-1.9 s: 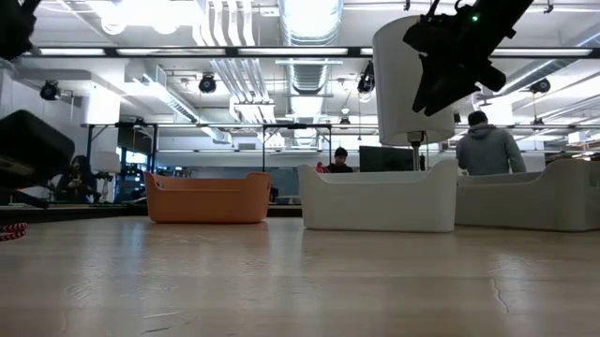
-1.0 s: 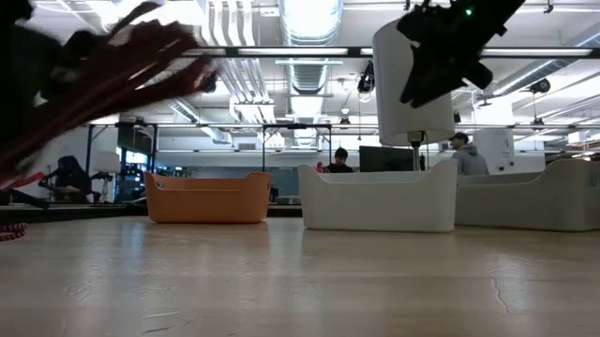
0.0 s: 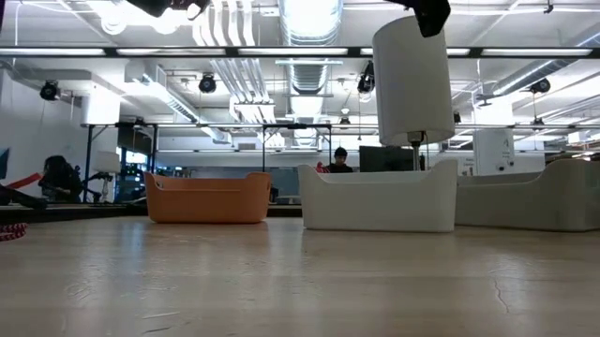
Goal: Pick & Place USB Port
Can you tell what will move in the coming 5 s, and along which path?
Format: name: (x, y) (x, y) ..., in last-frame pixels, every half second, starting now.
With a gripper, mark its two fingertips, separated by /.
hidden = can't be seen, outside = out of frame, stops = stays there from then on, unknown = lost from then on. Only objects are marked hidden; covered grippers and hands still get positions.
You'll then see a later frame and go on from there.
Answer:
red coiled USB cable: (192, 2) (264, 11) (308, 33) (314, 34) (327, 39) (366, 62) (406, 85) (468, 123) (497, 148) (510, 166) hidden
robot's left gripper: outside (262, 11)/(262, 9) (299, 40)/(299, 39) (304, 41)/(304, 40) (305, 37)/(306, 33) (302, 33)/(304, 26) (293, 50)/(294, 44) stops
robot's right gripper: outside outside outside outside outside (360, 46)/(360, 48) (403, 48)/(404, 49) (472, 92)/(473, 92) (487, 118)/(488, 118) (496, 144)/(498, 143) (520, 169)/(530, 166)

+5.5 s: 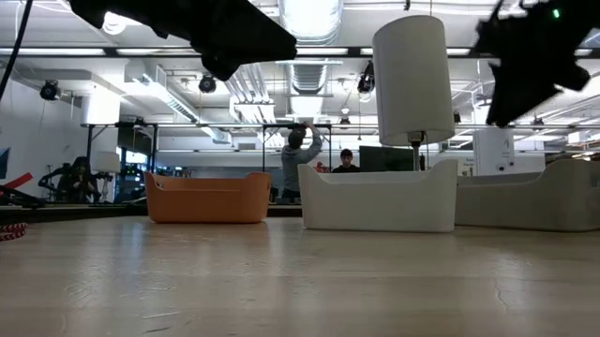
red braided USB cable: (6, 231) (6, 231) (6, 231) (6, 231) (5, 233) (15, 223) (77, 133) hidden (269, 5) hidden hidden
robot's left gripper: (292, 52)/(293, 44) (251, 45)/(247, 36) (95, 149)/(84, 144) outside outside outside (103, 126)/(101, 125) outside outside outside outside
robot's right gripper: (490, 128)/(500, 130) (448, 81)/(457, 90) (424, 87)/(431, 102) (426, 93)/(432, 107) (427, 91)/(432, 106) (424, 91)/(429, 103) (395, 28)/(396, 44) (391, 3)/(389, 23) outside outside outside

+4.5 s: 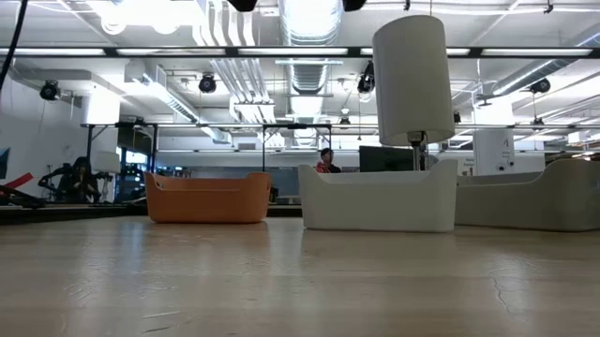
red braided USB cable: hidden hidden hidden (266, 13) (419, 49) (510, 89) (543, 118) (543, 134) (522, 146) (520, 176) (517, 180)
robot's left gripper: outside outside outside outside (295, 3)/outside (295, 4)/outside (295, 5)/outside stops
robot's right gripper: outside outside outside (271, 3)/(272, 5) (409, 53)/(410, 54) (514, 95)/(515, 94) (548, 126)/(549, 125) (540, 146)/(542, 146) (498, 141)/(501, 140) (509, 173)/(513, 172) (502, 172)/(515, 170)

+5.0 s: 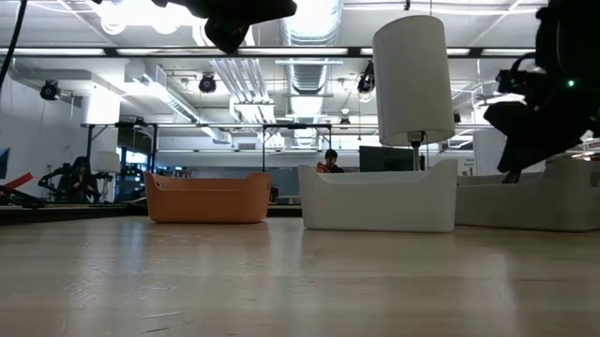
robot's left gripper: (293, 9)/outside (293, 9)/outside (293, 9)/outside (294, 3)/outside outside (206, 2)/outside (169, 36)/(166, 29) (167, 54)/(165, 48) (167, 64)/(165, 59) stops
robot's right gripper: (502, 172)/(515, 170) (491, 137)/(504, 134) (514, 147)/(523, 146) (544, 177)/(544, 177) (522, 154)/(522, 154) (472, 83)/(472, 83) (482, 47)/(482, 47) (495, 64)/(495, 64) stops

